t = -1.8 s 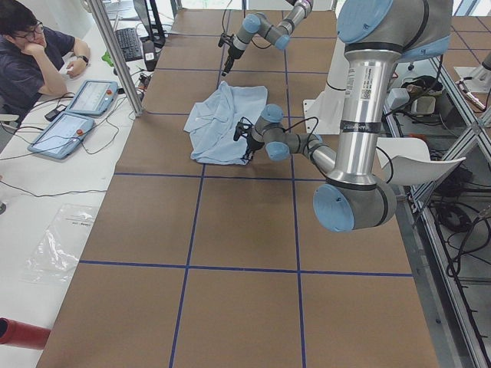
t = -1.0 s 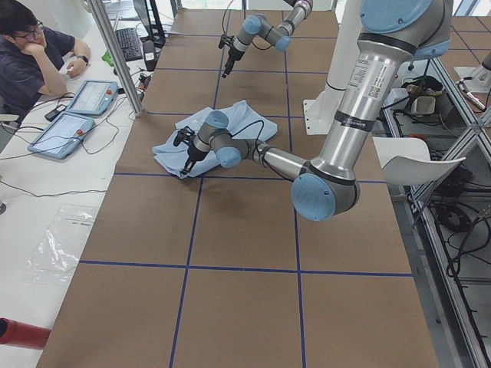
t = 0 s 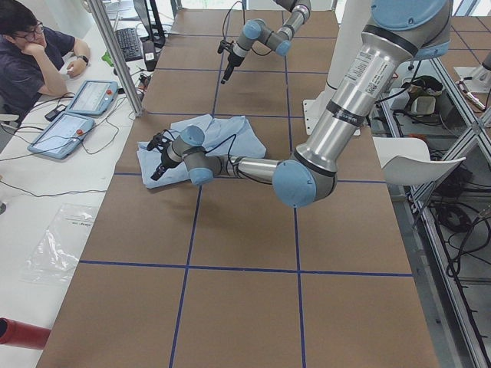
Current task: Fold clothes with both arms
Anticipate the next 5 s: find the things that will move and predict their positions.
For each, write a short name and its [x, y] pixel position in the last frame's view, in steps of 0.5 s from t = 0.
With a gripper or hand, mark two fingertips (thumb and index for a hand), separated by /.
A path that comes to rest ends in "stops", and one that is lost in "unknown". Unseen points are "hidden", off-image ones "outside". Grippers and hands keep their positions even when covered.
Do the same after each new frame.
light blue shirt: [200, 149] [200, 149] [200, 149] [200, 149] [200, 149] [203, 145] [207, 140] [211, 135] [215, 128] [219, 120] [222, 114]
robot's left gripper: [153, 178]/[161, 168] [163, 176]/[174, 161] [164, 175]/[174, 159] [164, 174]/[175, 159] stops
robot's right gripper: [222, 84]/[225, 75] [216, 100]/[223, 93] [209, 114]/[216, 107] [205, 117]/[210, 113] [204, 118]/[209, 113] [204, 118]/[209, 114] [206, 115]/[207, 115] [216, 103]/[216, 102] [228, 91]/[228, 91] [232, 84]/[232, 84] [231, 85]/[234, 81]

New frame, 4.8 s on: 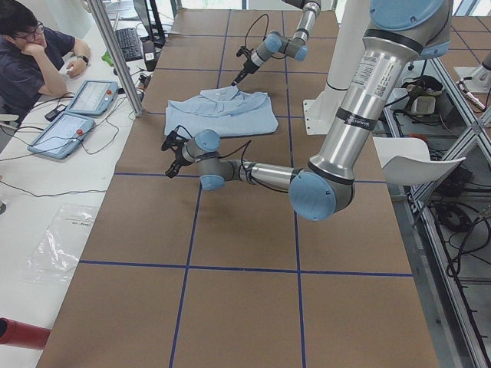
robot's left gripper: [168, 173]/[178, 157] [168, 173]/[178, 157] [168, 173]/[178, 157] [169, 173]/[179, 158] [169, 173]/[179, 158] [169, 173]/[179, 157] [169, 173]/[179, 157] [169, 173]/[179, 158] [169, 173]/[179, 158] [175, 166]/[185, 150] [199, 143]/[207, 126]
robot's right gripper: [232, 85]/[234, 83] [228, 85]/[231, 76] [229, 91]/[231, 79] [228, 107]/[228, 93] [233, 113]/[232, 98] [236, 114]/[235, 98] [235, 111]/[234, 95] [228, 93]/[226, 77] [229, 70]/[225, 55] [228, 72]/[225, 59] [234, 66]/[233, 56]

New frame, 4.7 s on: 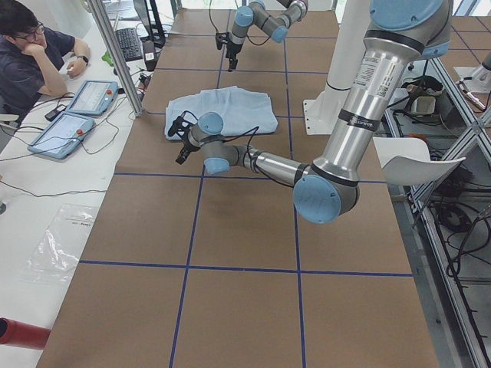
robot's left gripper: [179, 159]/[189, 143] [215, 134]/[221, 117] [246, 131]/[248, 114] [264, 133]/[264, 117] [270, 134]/[270, 122] [272, 131]/[272, 125] stops
robot's right gripper: [230, 71]/[227, 59] [235, 66]/[235, 57] [237, 67]/[240, 62] [238, 70]/[241, 65] [239, 71]/[242, 66] stops

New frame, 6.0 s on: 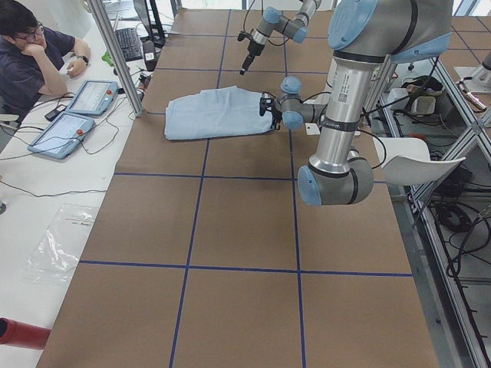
light blue shirt: [222, 114] [222, 114] [222, 114] [222, 114] [222, 114] [222, 113] [226, 112] [239, 108] [241, 110] stops
human hand on the left: [25, 48]/[33, 46] [25, 48]/[33, 46] [25, 48]/[33, 46] [25, 48]/[33, 46] [25, 48]/[33, 46] [26, 46]/[34, 43] [29, 40]/[38, 38] [37, 29]/[45, 28] [32, 28]/[42, 27] [27, 28]/[37, 26] [18, 28]/[23, 26]
robot's left gripper: [272, 128]/[272, 128] [272, 127]/[272, 127] [273, 127]/[273, 127] [273, 127]/[273, 127] [273, 127]/[273, 127] [273, 127]/[273, 127] [274, 118]/[274, 118] [284, 97]/[284, 96] [287, 84]/[287, 83] [261, 94]/[261, 94] [229, 107]/[229, 107]
robot's right gripper: [241, 75]/[245, 71] [249, 84]/[256, 80] [261, 94]/[269, 90] [263, 101]/[272, 97] [262, 102]/[269, 99] [264, 101]/[265, 101] [265, 91]/[265, 91] [279, 71]/[279, 71] [281, 65]/[281, 65] [261, 70]/[261, 70] [237, 80]/[237, 79]

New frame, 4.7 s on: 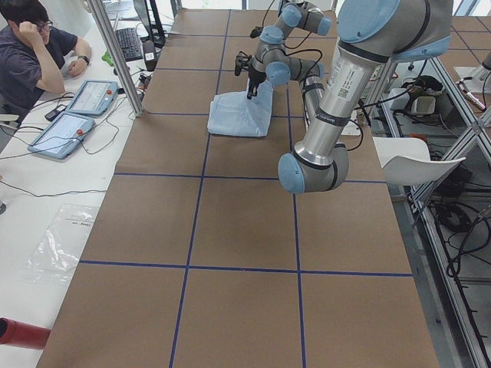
light blue shirt: [242, 112] [239, 112] [236, 113] stops
human hand on the left: [25, 28]/[35, 26] [14, 29]/[16, 26] [6, 30]/[3, 26] [6, 31]/[2, 27] [6, 32]/[1, 29] [5, 33]/[1, 30] [7, 35]/[2, 32] [42, 75]/[45, 76] [63, 81]/[70, 83] [76, 65]/[83, 68] [82, 67]/[89, 71]
robot's left gripper: [249, 98]/[249, 98] [220, 112]/[220, 112] [207, 120]/[207, 120] [205, 124]/[205, 124] [207, 124]/[209, 115] [213, 127]/[217, 114] [207, 127]/[210, 116] [191, 132]/[195, 121] [187, 129]/[192, 118] [199, 121]/[206, 108] [201, 118]/[207, 104]
robot's right gripper: [251, 74]/[251, 74] [230, 84]/[230, 84] [215, 96]/[215, 96] [214, 98]/[214, 98] [211, 97]/[216, 92] [216, 84]/[221, 76] [217, 82]/[221, 74] [217, 82]/[222, 74] [220, 84]/[224, 76] [235, 86]/[239, 78] [246, 91]/[251, 84]

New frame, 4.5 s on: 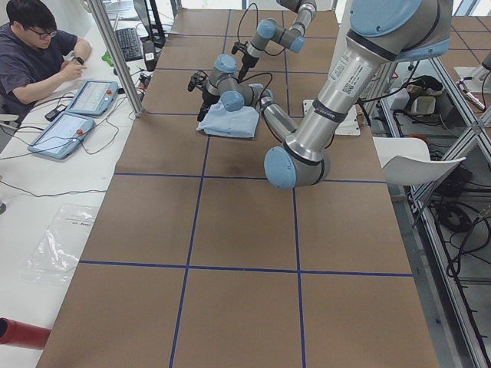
human hand on the left: [77, 64]/[84, 67] [83, 68]/[89, 71] [88, 72]/[94, 76] [89, 72]/[95, 77] [88, 72]/[94, 76] [88, 72]/[94, 76] [89, 71]/[94, 74] [89, 69]/[95, 70] stops
human hand on the right: [64, 67]/[63, 73] [64, 68]/[64, 74] [63, 69]/[65, 74] [68, 67]/[72, 72] [76, 64]/[81, 69] [76, 63]/[82, 68] [79, 63]/[84, 67] [85, 63]/[90, 67] [90, 63]/[94, 67] stops
robot's left gripper: [200, 121]/[206, 108] [201, 117]/[207, 104] [201, 116]/[208, 103] [201, 117]/[208, 104] [201, 117]/[208, 104] [202, 117]/[208, 104] [204, 120]/[211, 107] [214, 125]/[223, 112] [213, 140]/[225, 127] [209, 189]/[219, 172] [223, 252]/[230, 227]
robot's right gripper: [236, 86]/[240, 78] [247, 92]/[251, 84] [252, 95]/[256, 87] [255, 98]/[259, 89] [256, 99]/[260, 90] [252, 92]/[256, 84] [240, 72]/[241, 63] [233, 38]/[231, 29] [245, 18]/[242, 10] [258, 5]/outside [261, 4]/outside

